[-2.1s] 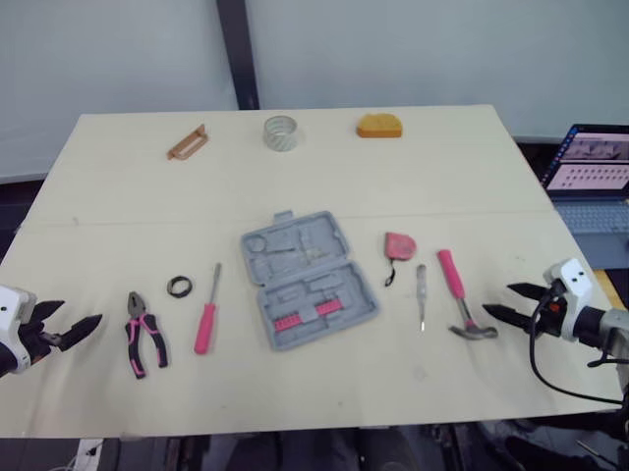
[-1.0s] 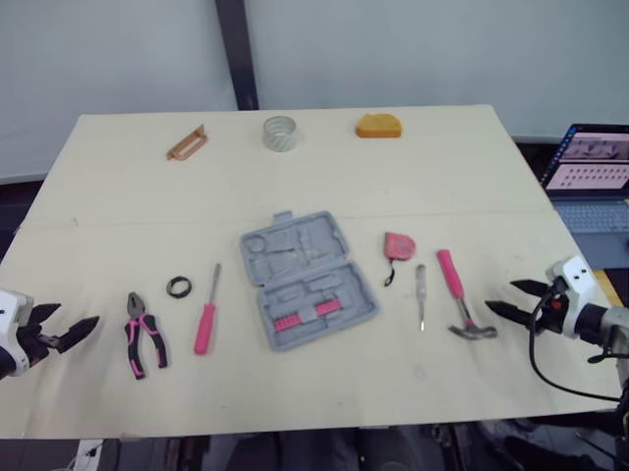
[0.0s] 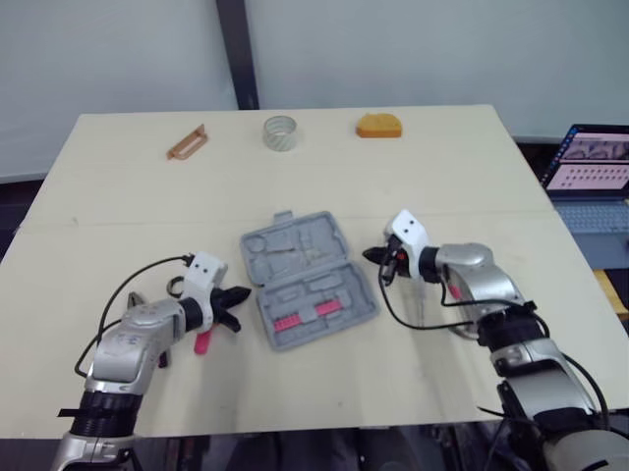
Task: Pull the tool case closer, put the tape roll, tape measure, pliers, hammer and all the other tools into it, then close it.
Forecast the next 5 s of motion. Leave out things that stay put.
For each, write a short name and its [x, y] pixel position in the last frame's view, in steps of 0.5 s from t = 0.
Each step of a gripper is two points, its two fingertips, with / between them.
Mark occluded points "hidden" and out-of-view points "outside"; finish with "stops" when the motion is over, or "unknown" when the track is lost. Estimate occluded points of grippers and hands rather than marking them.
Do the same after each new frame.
grey tool case: [310, 281] [308, 281] [308, 291] [307, 320] [307, 351] [309, 369] [309, 381] stops
left gripper: [252, 290]/[246, 288] [260, 286]/[255, 285] [263, 290]/[258, 289] [260, 312]/[255, 311] [258, 341]/[253, 339] [258, 358]/[253, 356] [258, 368]/[253, 366] [258, 372]/[254, 370] [260, 371]/[255, 369] [221, 360]/[208, 359] [154, 343]/[128, 343]
right gripper: [362, 254]/[367, 252] [350, 257]/[355, 255] [348, 274]/[353, 272] [351, 307]/[356, 306] [355, 339]/[360, 337] [358, 356]/[363, 354] [360, 368]/[365, 366] [362, 372]/[367, 370] [363, 372]/[368, 371] [395, 358]/[405, 354] [448, 333]/[467, 326]

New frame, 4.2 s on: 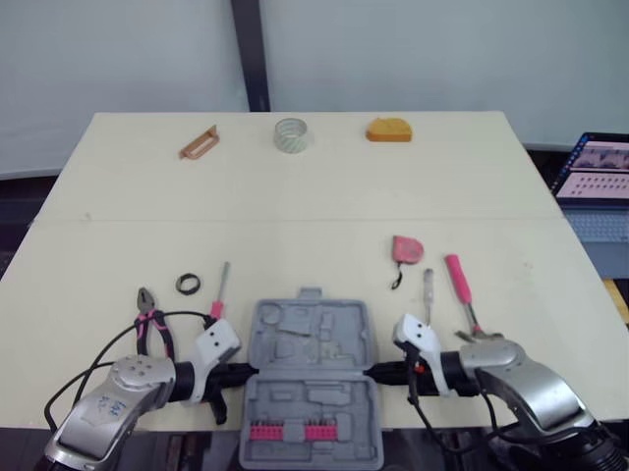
left gripper: [260, 371]/[255, 369] [194, 353]/[176, 353] [127, 336]/[96, 337] [61, 318]/[16, 321] [119, 309]/[89, 304] [176, 300]/[162, 288] [192, 298]/[181, 284] [195, 299]/[184, 284] [195, 299]/[185, 286] [192, 291]/[190, 287] [192, 291]/[190, 287]
right gripper: [364, 373]/[369, 371] [416, 348]/[430, 343] [469, 323]/[491, 315] [522, 298]/[552, 287] [433, 303]/[453, 277] [345, 308]/[353, 267] [316, 313]/[323, 269] [308, 317]/[316, 272] [309, 318]/[316, 274] [310, 319]/[317, 274] [312, 314]/[319, 270]

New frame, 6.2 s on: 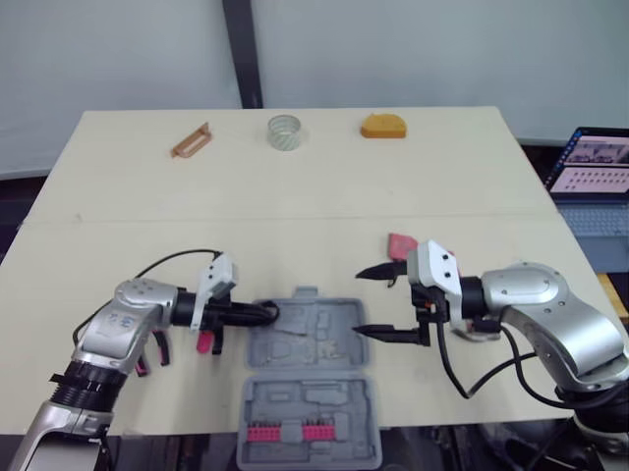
left gripper: [274, 319]/[272, 313] [272, 321]/[270, 315] [270, 321]/[269, 315] [270, 321]/[269, 315] [274, 325]/[271, 310] [273, 321]/[269, 302] [273, 317]/[267, 299] [275, 318]/[268, 300] [277, 320]/[270, 301] [277, 322]/[273, 303] [219, 324]/[205, 308]
right gripper: [352, 329]/[355, 277] [352, 331]/[356, 280] [352, 332]/[356, 281] [352, 333]/[356, 282] [351, 333]/[355, 282] [351, 332]/[355, 280] [352, 330]/[356, 278] [352, 330]/[356, 277] [352, 328]/[356, 276] [352, 326]/[357, 275] [398, 316]/[411, 276]

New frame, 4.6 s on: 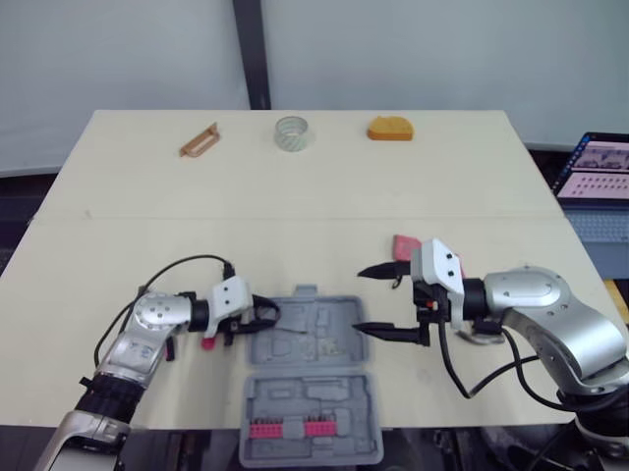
pink tape measure: [408, 249] [407, 249] [407, 249] [406, 249] [405, 248] [403, 248] [403, 247] [402, 247] [397, 255] [393, 271] [395, 322]
left gripper: [277, 323]/[273, 303] [205, 324]/[187, 309] [133, 325]/[102, 316] [61, 327]/[16, 322] [163, 316]/[131, 296] [266, 306]/[246, 270] [324, 308]/[312, 264] [327, 308]/[314, 263] [322, 317]/[311, 273] [313, 334]/[305, 288] [308, 348]/[306, 301]
right gripper: [352, 326]/[357, 275] [410, 313]/[425, 276] [468, 301]/[492, 277] [526, 288]/[560, 278] [464, 283]/[497, 273] [401, 278]/[434, 268] [375, 277]/[401, 265] [379, 276]/[394, 267] [386, 283]/[393, 277] [390, 298]/[395, 294] [396, 354]/[401, 351]

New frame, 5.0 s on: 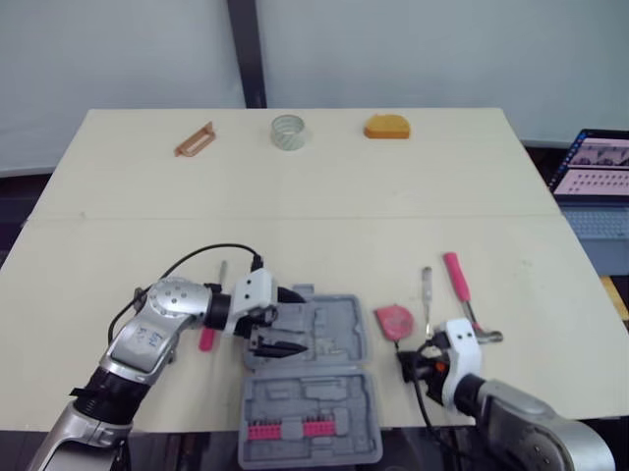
pink tape measure: [395, 322] [396, 360] [398, 362] [400, 364] [400, 365] [400, 365] [392, 356] [363, 309] [352, 304] [349, 311] [343, 314]
left gripper: [308, 348]/[306, 301] [304, 375]/[306, 325] [308, 375]/[312, 324] [313, 375]/[318, 323] [315, 375]/[320, 322] [313, 377]/[319, 325] [312, 371]/[315, 318] [302, 339]/[296, 290] stops
right gripper: [396, 354]/[401, 351] [393, 393]/[399, 391] [398, 389]/[397, 369] [403, 385]/[395, 347] [405, 389]/[392, 340] [403, 386]/[391, 342] [395, 376]/[386, 338] [365, 329]/[358, 288] [357, 322]/[350, 285] [353, 330]/[346, 293] [348, 331]/[341, 296]

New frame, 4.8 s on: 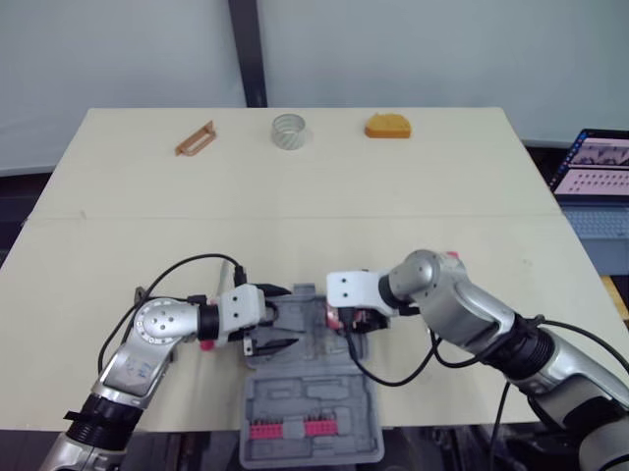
left gripper: [299, 339]/[292, 292] [299, 339]/[292, 292] [299, 339]/[292, 292] [300, 340]/[293, 293] [301, 337]/[295, 290] [302, 337]/[294, 289] [301, 338]/[293, 290] [298, 335]/[289, 288] [240, 328]/[221, 289] [135, 330]/[100, 306] [85, 346]/[42, 331]
right gripper: [349, 331]/[342, 294] [346, 333]/[340, 297] [344, 332]/[338, 296] [345, 339]/[335, 287] [330, 309]/[327, 282] [330, 317]/[330, 295] [327, 317]/[330, 296] [327, 318]/[331, 298] [378, 313]/[390, 290] [474, 311]/[501, 288] [522, 312]/[557, 300]

